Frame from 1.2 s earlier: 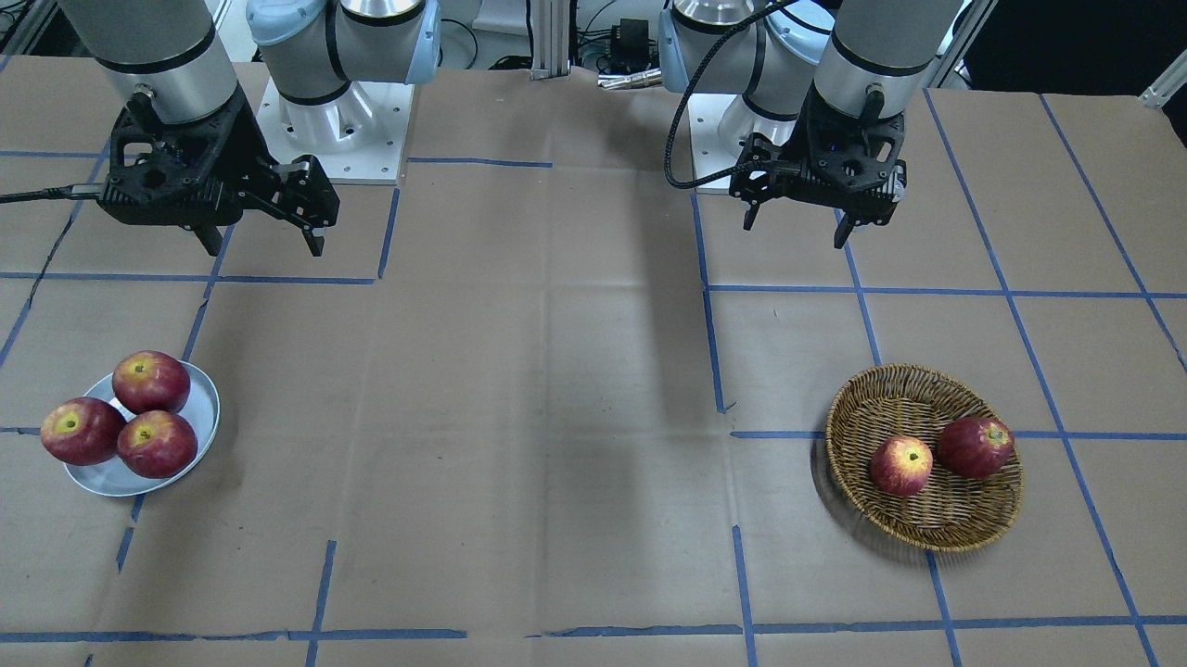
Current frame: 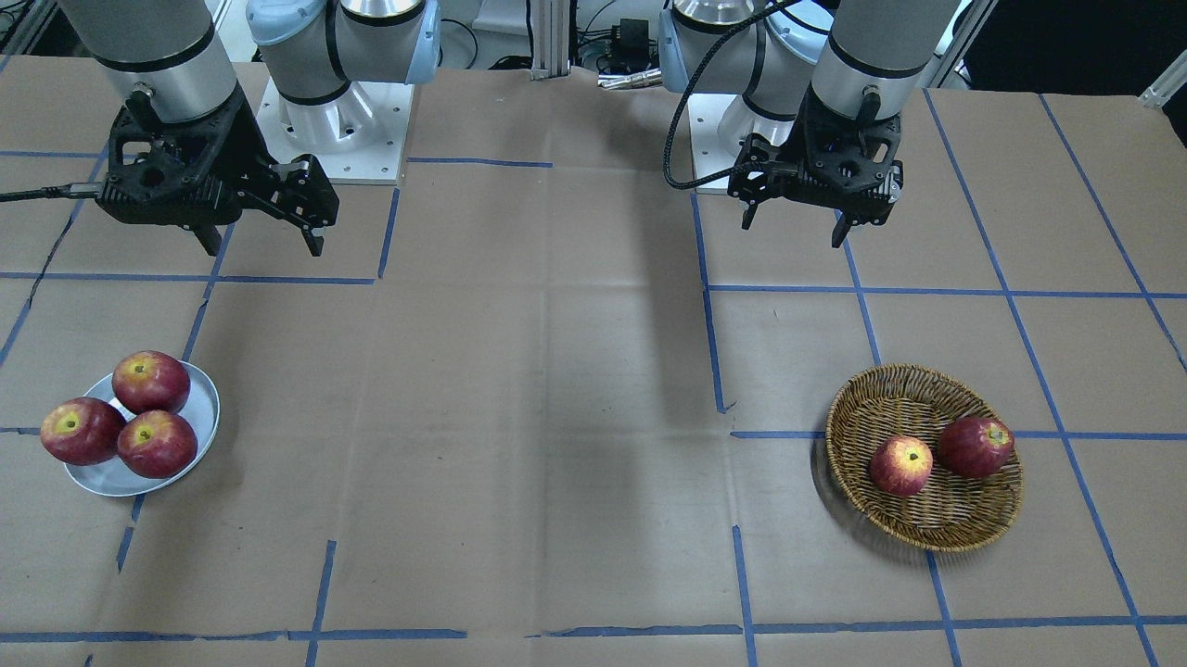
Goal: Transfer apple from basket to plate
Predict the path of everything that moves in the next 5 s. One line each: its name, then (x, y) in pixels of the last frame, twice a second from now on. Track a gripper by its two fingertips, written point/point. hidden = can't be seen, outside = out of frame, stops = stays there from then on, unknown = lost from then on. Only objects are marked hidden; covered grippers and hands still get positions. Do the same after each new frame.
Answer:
red-yellow apple: (901, 465) (901, 465) (901, 465) (901, 465) (901, 465) (901, 465) (899, 466) (896, 467) (820, 452) (722, 433) (643, 420)
robot's left gripper: (829, 242)/(748, 225) (828, 244)/(748, 227) (830, 247)/(750, 231) (844, 294)/(765, 272) (914, 398)/(841, 371) (942, 455)/(872, 426) (926, 468)/(862, 437) (915, 467)/(865, 443) (916, 460)/(876, 442) (784, 432)/(743, 422) (644, 406)/(604, 402)

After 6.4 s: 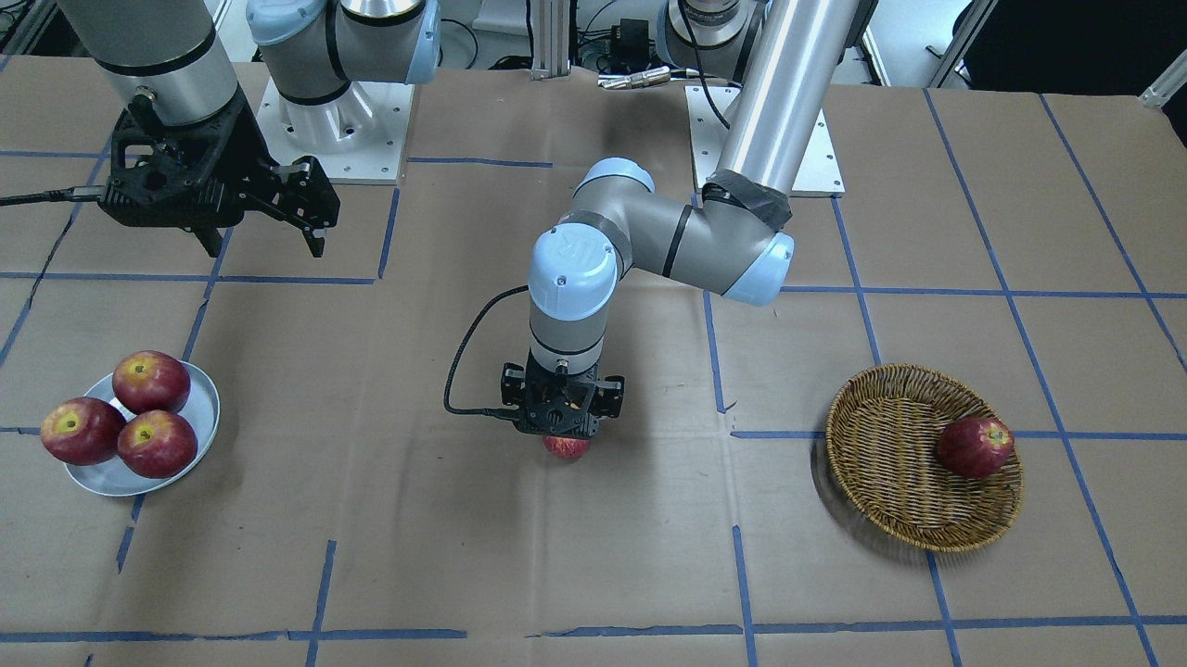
red-yellow apple: (568, 430) (568, 430) (568, 430) (568, 430) (568, 430) (562, 430) (552, 431) (487, 425) (311, 407) (135, 388) (105, 388)
robot's left gripper: (592, 417)/(525, 409) (616, 379)/(542, 367) (705, 274)/(623, 259) (749, 189)/(665, 171) (771, 198)/(686, 179) (781, 202)/(696, 184) stops
robot's right gripper: (316, 250)/(224, 249) (319, 248)/(228, 248) (402, 282)/(315, 281) (515, 349)/(436, 347) (574, 400)/(503, 396) (590, 424)/(525, 421) (581, 432)/(532, 430) (500, 428)/(457, 425) (315, 405)/(268, 403) (149, 388)/(99, 387) (123, 391)/(77, 394)

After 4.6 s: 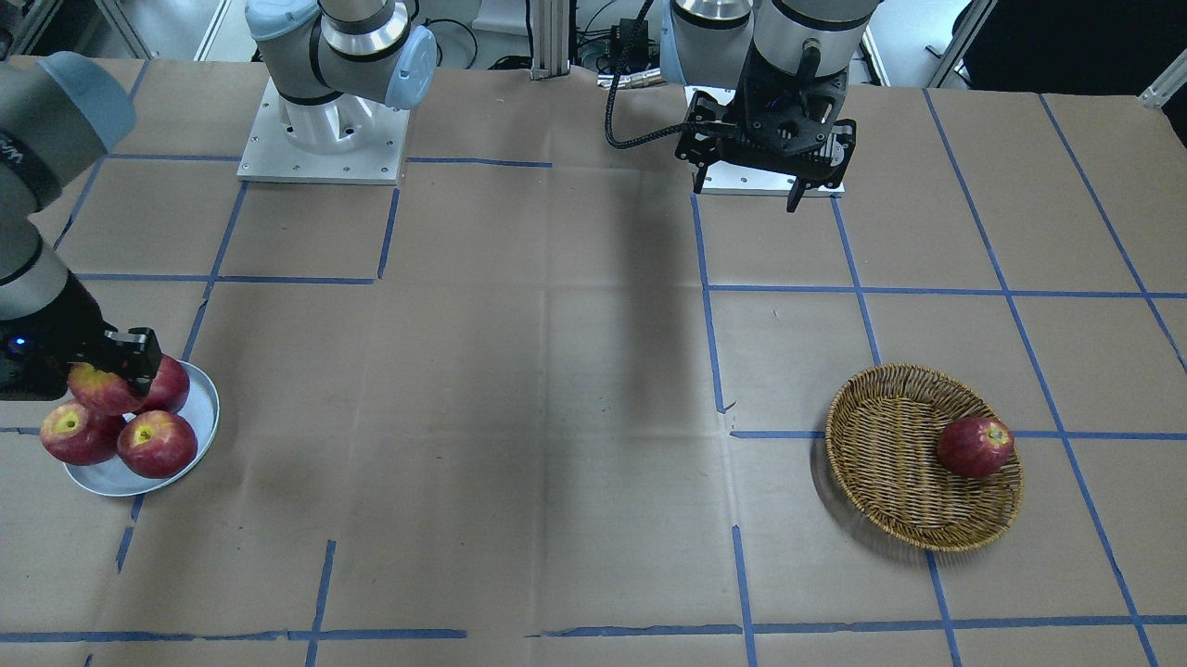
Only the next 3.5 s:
robot's right gripper: (134, 387)/(85, 387) (126, 391)/(80, 394) (131, 396)/(85, 398) (131, 396)/(51, 399) (142, 354)/(54, 360) (260, 277)/(173, 276) (322, 247)/(233, 244) (323, 243)/(232, 241)

